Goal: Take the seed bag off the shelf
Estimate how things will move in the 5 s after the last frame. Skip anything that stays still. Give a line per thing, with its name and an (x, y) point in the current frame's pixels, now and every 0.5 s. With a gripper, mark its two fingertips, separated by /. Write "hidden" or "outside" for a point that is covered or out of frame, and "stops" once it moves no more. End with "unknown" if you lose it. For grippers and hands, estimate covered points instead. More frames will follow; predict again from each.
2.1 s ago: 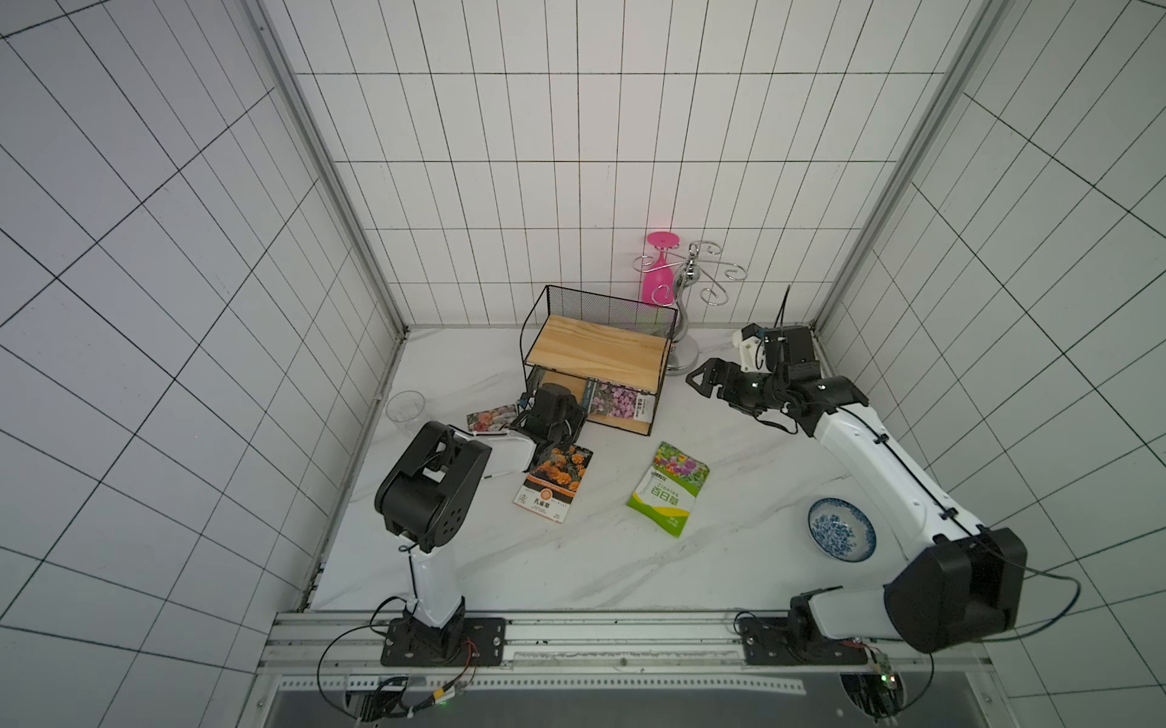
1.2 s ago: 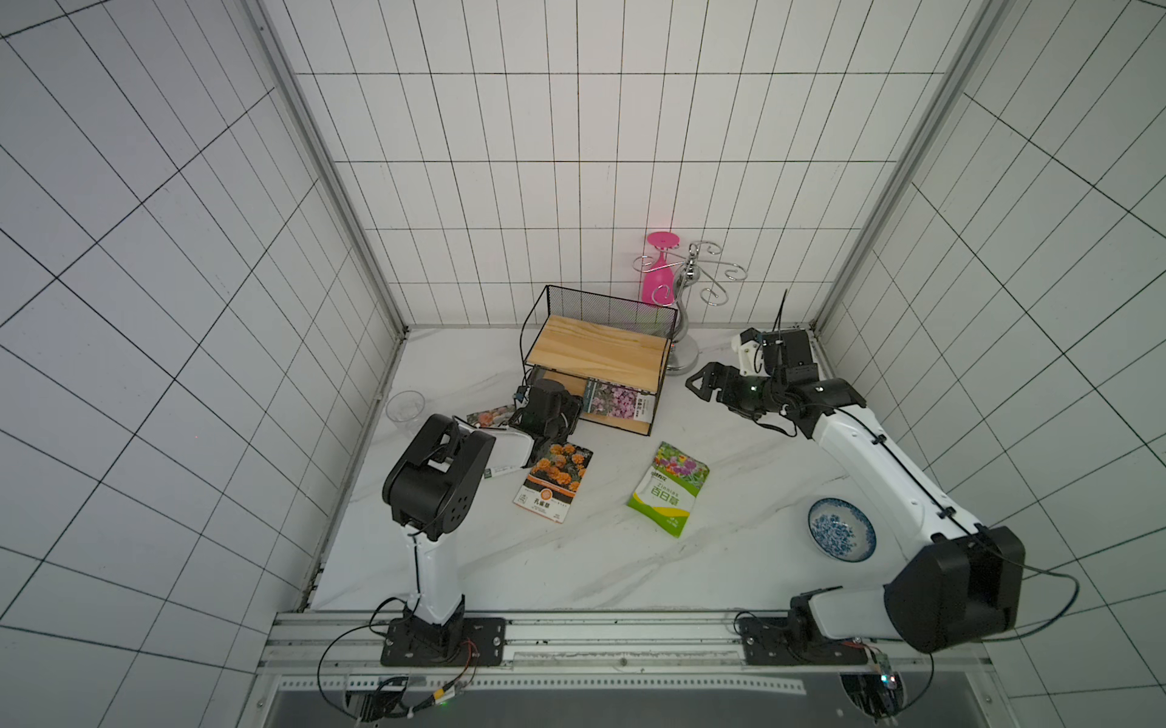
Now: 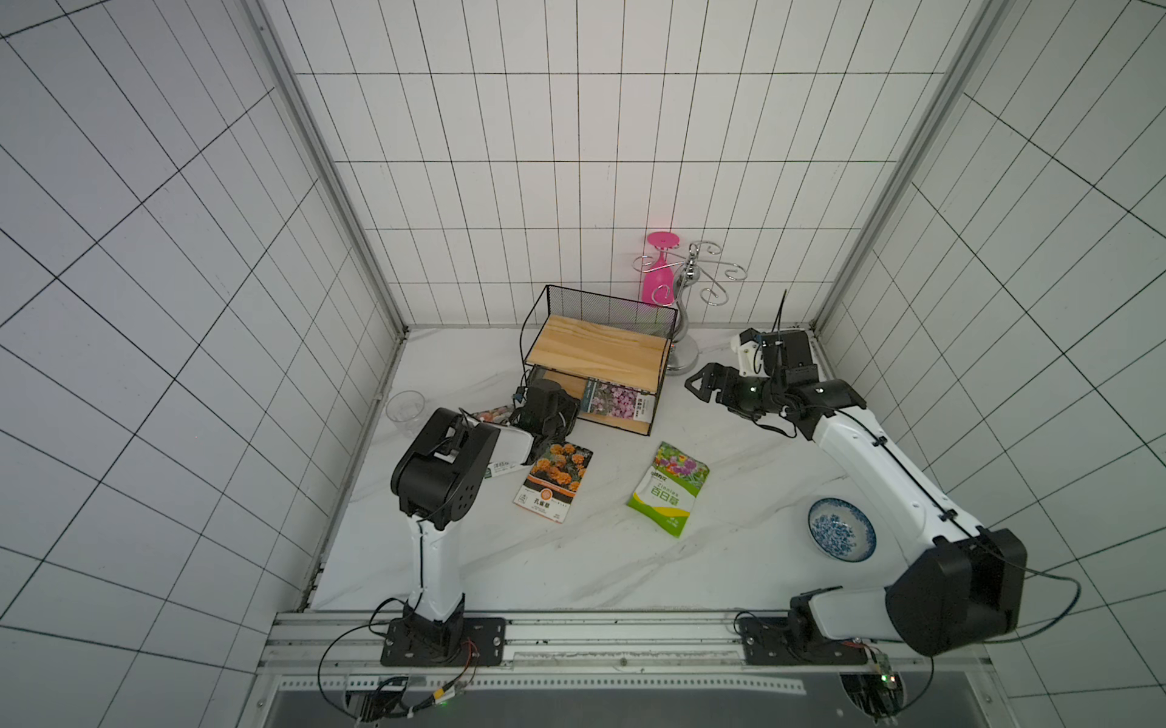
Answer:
purple flower seed bag: (619, 402) (619, 402) (619, 399) (618, 395) (618, 406) (601, 439) (596, 484) stops
robot's left gripper: (577, 408)/(580, 401) (585, 408)/(588, 401) (589, 401)/(590, 399) (592, 396)/(592, 395) (586, 414)/(586, 413) (565, 447)/(566, 447) (557, 492)/(557, 492) (564, 510)/(573, 493) (518, 473)/(530, 457) (540, 466)/(553, 454) (555, 473)/(568, 460)
robot's right gripper: (686, 383)/(718, 398) (686, 383)/(719, 397) (686, 383)/(719, 397) (687, 383)/(719, 397) (687, 383)/(720, 397) (691, 380)/(725, 394) (693, 382)/(727, 396) (695, 389)/(730, 404) (698, 446)/(737, 453) (679, 478)/(718, 477) (679, 476)/(717, 474)

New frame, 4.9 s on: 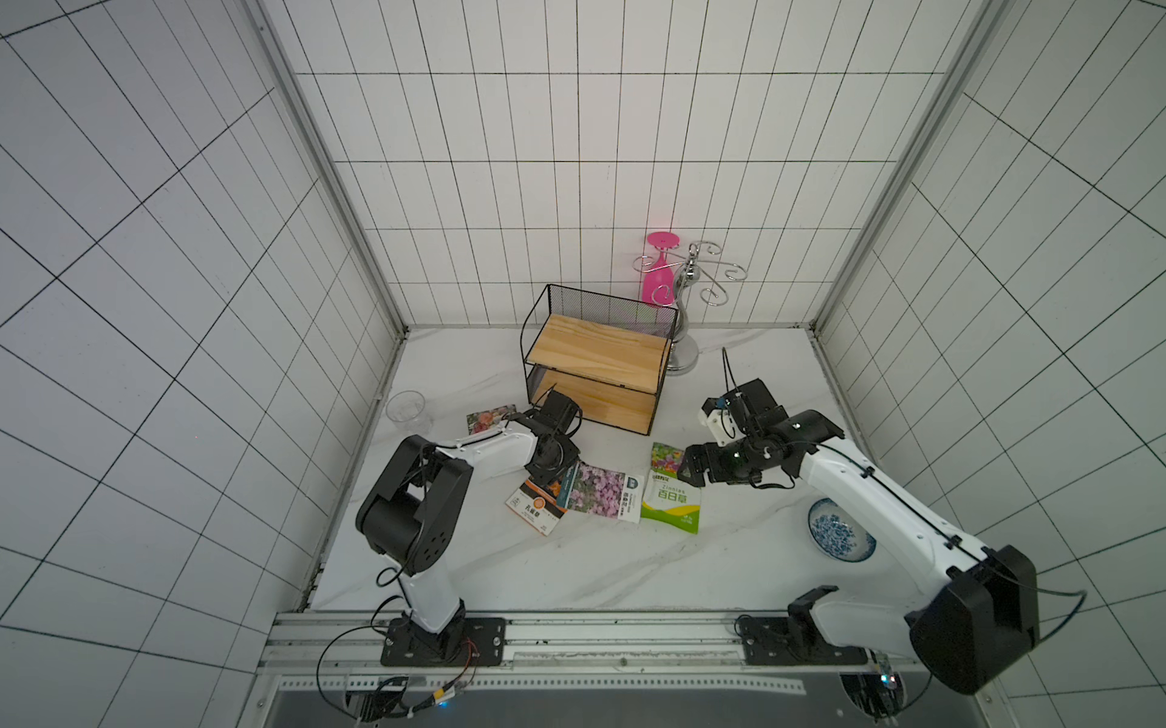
purple flower seed bag: (605, 491) (576, 470) (581, 468) (591, 462) (593, 460) (592, 460) (592, 460) (584, 455) (574, 454) stops
orange marigold seed bag: (545, 490) (519, 471) (521, 471) (537, 477) (540, 479) (539, 479) (539, 479) (529, 469) (517, 467) stops
robot's left gripper: (556, 474)/(569, 462) (538, 460)/(549, 447) (528, 446)/(541, 435) (522, 457)/(535, 445) (534, 468)/(546, 456) (554, 474)/(567, 462) (549, 463)/(562, 451) (532, 474)/(548, 457) (520, 465)/(534, 446) (515, 427)/(534, 412) (543, 440)/(562, 428)

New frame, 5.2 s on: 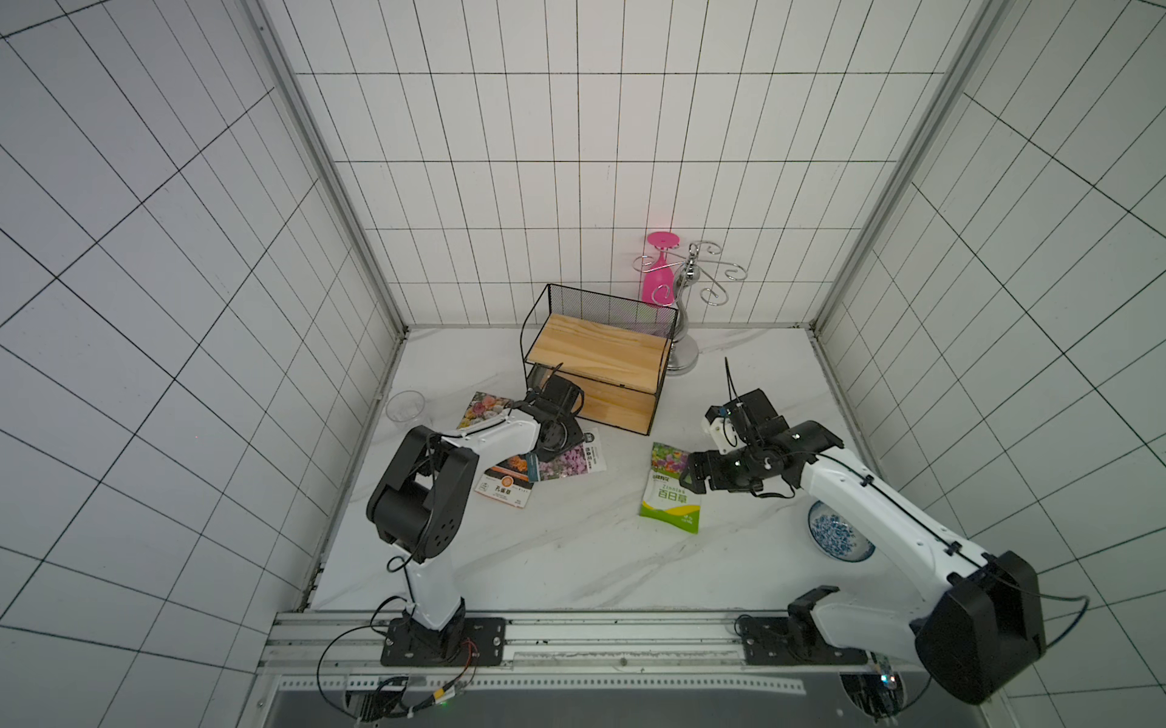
purple flower seed bag: (570, 455) (585, 453) (592, 456) (594, 457) (593, 457) (592, 461) (601, 470) stops
robot's left gripper: (557, 448)/(577, 437) (583, 450)/(601, 436) (593, 461)/(611, 447) (525, 451)/(541, 436) (516, 469)/(533, 454) (508, 471)/(524, 456) (500, 470)/(516, 455) (480, 452)/(514, 423) (429, 440)/(468, 413) (418, 422)/(460, 402) (422, 412)/(465, 396)
robot's right gripper: (680, 483)/(719, 482) (681, 482)/(720, 482) (681, 482)/(720, 482) (643, 484)/(665, 478) (581, 456)/(601, 448) (582, 464)/(603, 456) (595, 475)/(616, 465) (597, 469)/(634, 450) (701, 423)/(748, 425) (770, 418)/(815, 432) (724, 402)/(767, 410)

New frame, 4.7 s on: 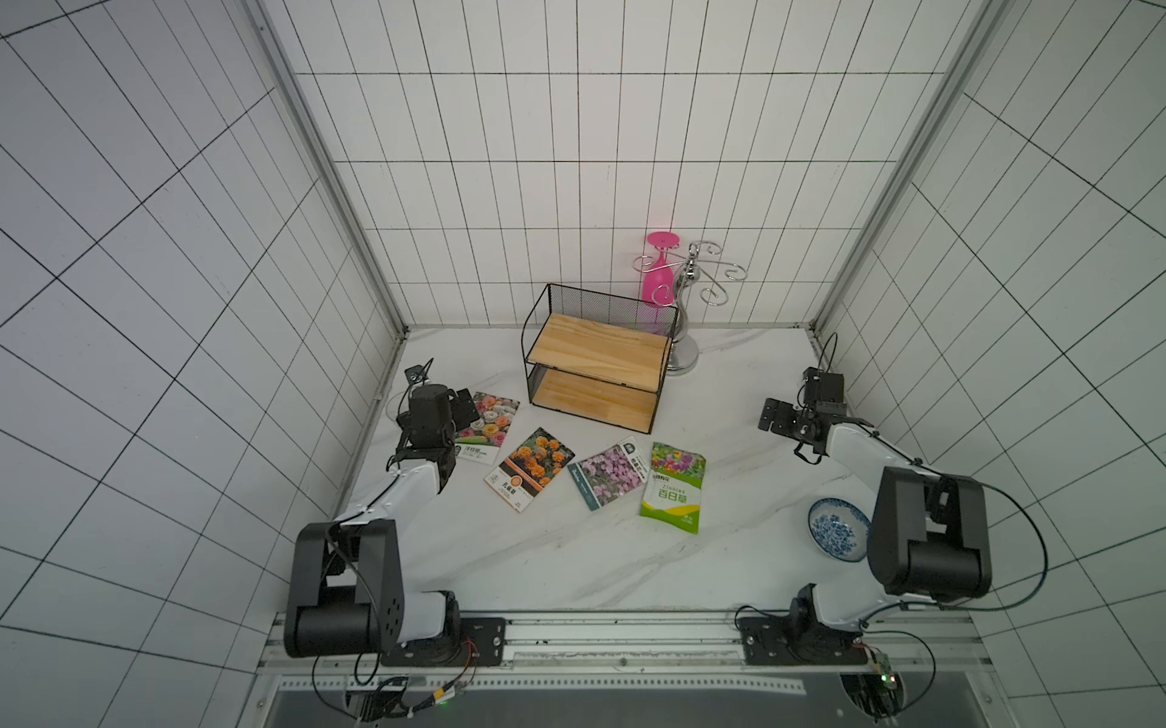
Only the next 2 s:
robot's left gripper: (419, 411)/(461, 394) (420, 411)/(463, 396) (428, 418)/(468, 404) (442, 413)/(483, 406) (442, 414)/(484, 407)
robot's right gripper: (766, 414)/(810, 427) (714, 417)/(757, 424) (757, 411)/(800, 419) (762, 428)/(807, 436) (765, 422)/(809, 431)

